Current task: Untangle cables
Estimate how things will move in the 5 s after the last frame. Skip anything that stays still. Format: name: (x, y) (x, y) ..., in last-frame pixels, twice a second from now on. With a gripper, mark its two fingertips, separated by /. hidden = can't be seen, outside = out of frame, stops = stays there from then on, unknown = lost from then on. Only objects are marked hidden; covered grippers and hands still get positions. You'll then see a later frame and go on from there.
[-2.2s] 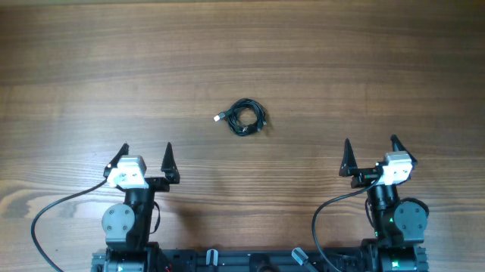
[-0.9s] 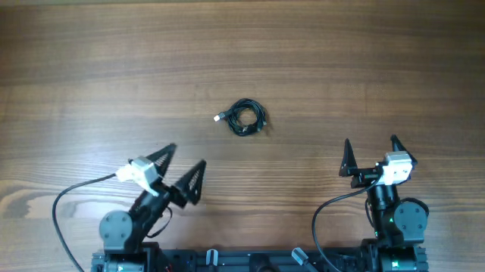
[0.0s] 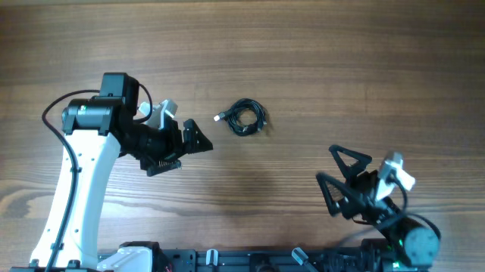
thin black cable: (246, 117) (246, 117) (246, 117) (246, 117) (246, 117) (242, 114) (237, 111) (233, 108) (232, 109) (227, 124) (227, 124)
black cable with silver plug: (243, 117) (243, 117) (243, 117) (243, 117) (243, 117) (240, 114) (235, 111) (232, 108) (232, 110) (229, 128) (233, 144)
black USB cable: (246, 118) (246, 118) (246, 118) (246, 118) (246, 118) (242, 115) (237, 112) (234, 109) (234, 110) (230, 129) (234, 144)
robot's left gripper: (182, 164)/(211, 147) (176, 160)/(207, 144) (173, 159)/(205, 143) (174, 153)/(205, 138) (171, 151)/(203, 137) (172, 151)/(203, 135) (172, 150)/(203, 134) (179, 144)/(207, 123) (202, 136)/(225, 120) (218, 127)/(218, 127) (222, 105)/(222, 105)
robot's right gripper: (320, 174)/(331, 148) (327, 137)/(357, 146) (263, 104)/(301, 105) (253, 112)/(269, 115) (252, 109)/(263, 109) (255, 111)/(262, 111) (253, 92)/(254, 92) (235, 91)/(235, 91) (229, 91)/(230, 91) (253, 99)/(257, 100) (251, 104)/(288, 111)

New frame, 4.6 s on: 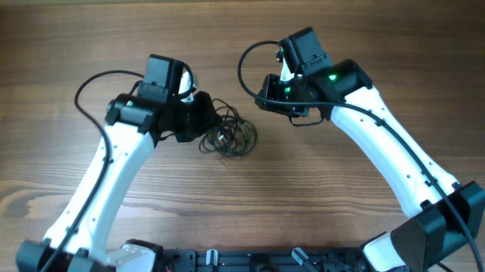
thin black cable: (227, 130) (227, 122) (220, 114) (208, 104) (209, 98) (217, 107) (224, 116) (217, 126) (206, 129) (203, 128) (203, 125)
black cable with silver plug: (229, 134) (234, 146) (237, 153) (238, 153) (240, 150) (247, 143) (253, 136) (254, 144) stops
black USB cable: (230, 135) (235, 146) (239, 153) (241, 154) (243, 151) (249, 144) (254, 137) (261, 151) (265, 155) stops
robot's left gripper: (221, 121)/(221, 121) (220, 101)/(220, 101) (205, 59)/(205, 59) (188, 66)/(188, 66) (177, 42)/(177, 42) (159, 102)/(159, 102) (149, 130)/(149, 130) (166, 118)/(166, 118) (130, 117)/(130, 116) (132, 122)/(132, 122) (133, 124)/(133, 124)
robot's right gripper: (256, 100)/(274, 105) (251, 104)/(288, 111) (241, 119)/(276, 121) (227, 147)/(259, 144) (226, 141)/(246, 138) (252, 120)/(268, 118) (287, 51)/(288, 51) (276, 79)/(316, 84) (228, 140)/(261, 138) (199, 140)/(228, 145) (210, 148)/(226, 155)

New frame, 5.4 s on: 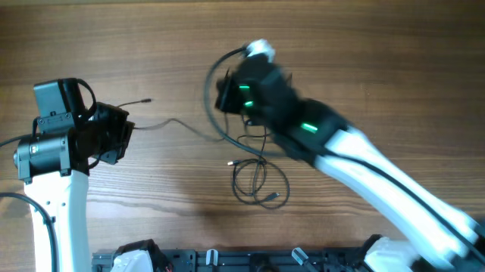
thin black cable: (205, 110) (261, 68) (244, 65) (260, 66) (272, 71) (240, 85) (208, 98) (175, 105) (142, 85) (125, 67) (111, 59)
black USB cable: (265, 153) (273, 151) (282, 154) (288, 155) (292, 154) (296, 153) (299, 152) stops
robot's left gripper: (132, 126)/(133, 125) (129, 147)/(139, 116) (129, 149)/(140, 118) (133, 149)/(144, 119) (134, 149)/(147, 119) (134, 145)/(148, 122) (143, 113)/(165, 107) (155, 69)/(166, 68) (144, 33)/(144, 33) outside (11, 45)/(21, 19)
robot's right gripper: (221, 83)/(221, 83) outside outside outside outside outside (146, 18)/(147, 18) (130, 30)/(130, 30) (163, 26)/(181, 32) (243, 37)/(266, 45) (243, 61)/(267, 64)

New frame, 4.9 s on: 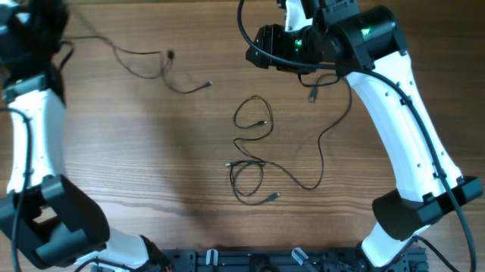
thin black cable: (121, 54) (93, 64) (91, 63) (91, 63) (90, 62) (89, 63) (89, 63) (89, 63) (89, 61) (85, 48) (87, 47)
robot's left gripper: outside (52, 102)/(72, 70) (58, 106)/(73, 84) (54, 92)/(67, 71) (36, 27)/(44, 22) (104, 84)/(130, 67) (137, 103)/(162, 78) (161, 93)/(174, 69) (151, 81)/(152, 79) (115, 60)/(137, 35) (29, 76)/(43, 45)
robot's right gripper: (248, 56)/(272, 60) (237, 78)/(277, 81) (228, 91)/(268, 90) (233, 100)/(273, 99) (235, 103)/(275, 102) (237, 106)/(277, 106) (238, 110)/(279, 107) stops

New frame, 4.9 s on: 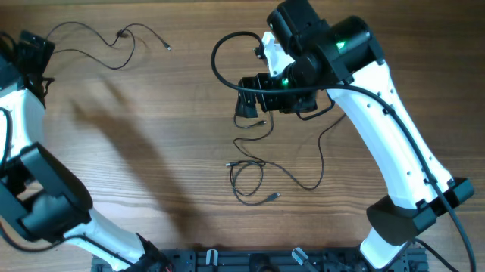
robot's left gripper: (26, 71)/(42, 39) (46, 62)/(47, 58) (36, 67)/(45, 41) (23, 62)/(34, 32) (64, 84)/(72, 56) (25, 20)/(30, 9) (49, 69)/(58, 48) (31, 42)/(44, 13) (75, 92)/(92, 69) (83, 104)/(92, 86) (104, 62)/(104, 62)

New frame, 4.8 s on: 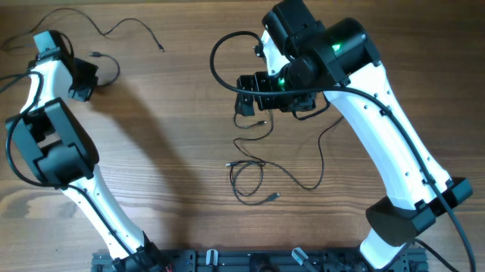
thin black cable: (80, 44) (84, 37) (87, 32) stops
black cable with silver plug: (251, 145) (251, 145) (251, 145) (251, 145) (251, 145) (251, 145) (268, 124) (242, 85) (246, 95) (195, 73) (145, 51)
robot's left gripper: (96, 85)/(96, 84) (90, 41)/(99, 9) (155, 88)/(188, 64) (168, 148)/(211, 129) (227, 167)/(259, 148) (238, 166)/(263, 148) (271, 122)/(271, 122) (235, 60)/(235, 60) (236, 69)/(236, 68) (184, 69)/(184, 69) outside
robot's right gripper: (238, 109)/(279, 106) (242, 112)/(284, 109) (313, 108)/(362, 103) (311, 122)/(359, 118) (305, 103)/(353, 103) (308, 111)/(356, 110) (307, 116)/(355, 115) (294, 110)/(339, 108) (281, 91)/(305, 89) (307, 90)/(318, 91) (304, 92)/(313, 93)

